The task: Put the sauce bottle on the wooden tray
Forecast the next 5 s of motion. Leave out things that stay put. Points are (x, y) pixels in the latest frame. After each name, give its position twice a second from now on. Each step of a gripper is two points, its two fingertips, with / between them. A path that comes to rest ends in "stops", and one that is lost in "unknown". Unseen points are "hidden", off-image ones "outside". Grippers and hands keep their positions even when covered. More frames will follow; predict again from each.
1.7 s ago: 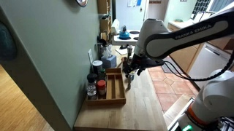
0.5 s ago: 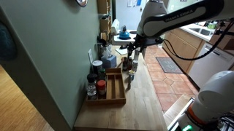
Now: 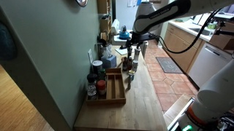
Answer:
orange sauce bottle with white cap: (130, 64) (130, 64) (130, 64) (130, 64) (130, 64) (130, 64) (130, 62) (132, 57) (129, 57) (122, 63) (113, 72)
gripper: (137, 48)/(128, 51) (135, 52)/(128, 54) (135, 54)/(128, 56) (133, 56)/(129, 58) (132, 57)/(129, 58) (132, 57)/(129, 58) (132, 57)/(129, 58) (134, 51)/(132, 52) (133, 48)/(130, 50) (124, 53)/(121, 55) (115, 62)/(113, 65)

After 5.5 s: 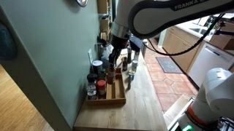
orange sauce bottle with white cap: (111, 74) (110, 80) (105, 85) (102, 88) (102, 88) (101, 89) (100, 90) stops
gripper: (114, 64)/(112, 67) (112, 70)/(110, 73) (106, 75)/(104, 79) (102, 78)/(100, 82) (102, 79)/(100, 82) (99, 79)/(97, 82) (98, 81)/(96, 84) (99, 83)/(97, 86) (101, 82)/(97, 87) (106, 80)/(100, 88) (117, 67)/(108, 73)

